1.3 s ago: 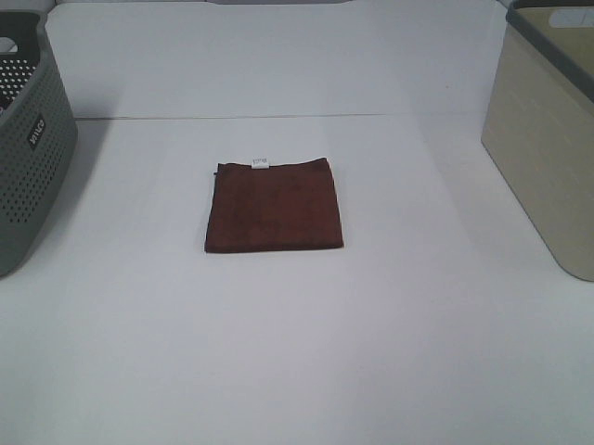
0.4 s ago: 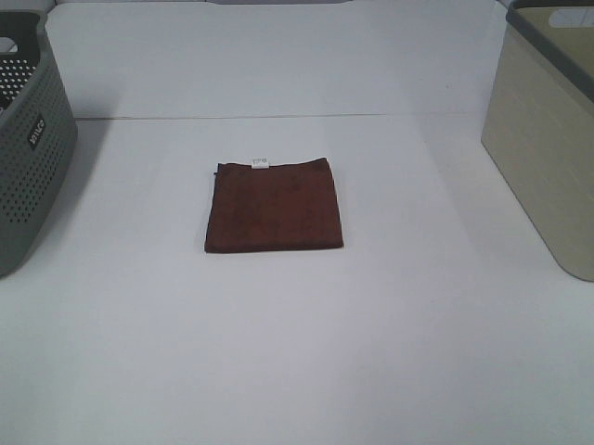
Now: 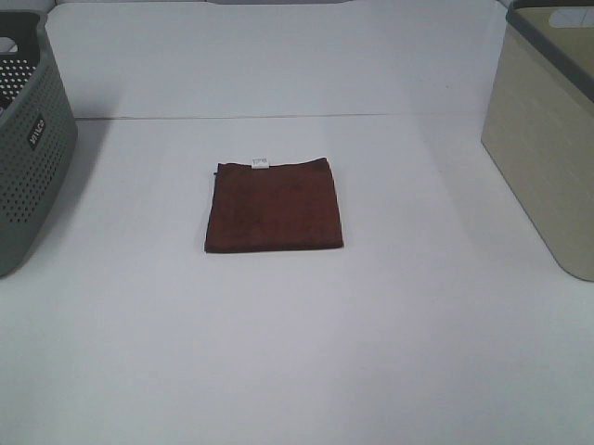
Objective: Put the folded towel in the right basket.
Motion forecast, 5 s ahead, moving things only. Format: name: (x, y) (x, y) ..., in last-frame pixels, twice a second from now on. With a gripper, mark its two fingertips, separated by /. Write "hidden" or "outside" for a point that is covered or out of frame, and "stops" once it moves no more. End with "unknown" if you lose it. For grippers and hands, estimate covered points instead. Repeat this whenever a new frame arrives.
black robot gripper: outside outside outside outside outside outside outside outside (518, 170)/(574, 179) (415, 178)/(486, 185) (344, 179)/(394, 188)

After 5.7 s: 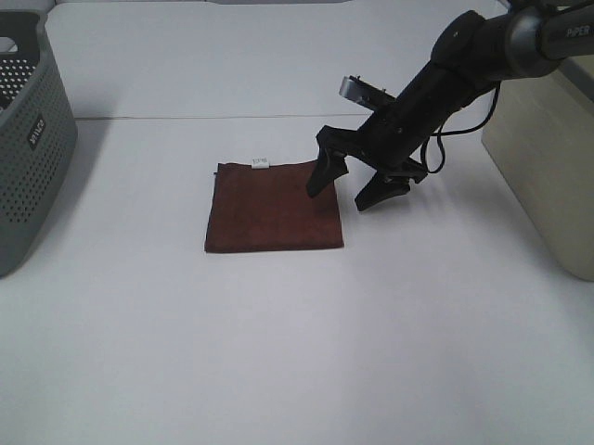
folded brown towel: (275, 206) (275, 206) (261, 209) (247, 212) (311, 163) (395, 101) (479, 39) (562, 35) (585, 63) hidden hidden
black robot gripper: (311, 196)/(359, 210) (297, 191)/(341, 208) (292, 198)/(319, 208) (289, 206)/(298, 209) outside outside outside outside outside outside outside

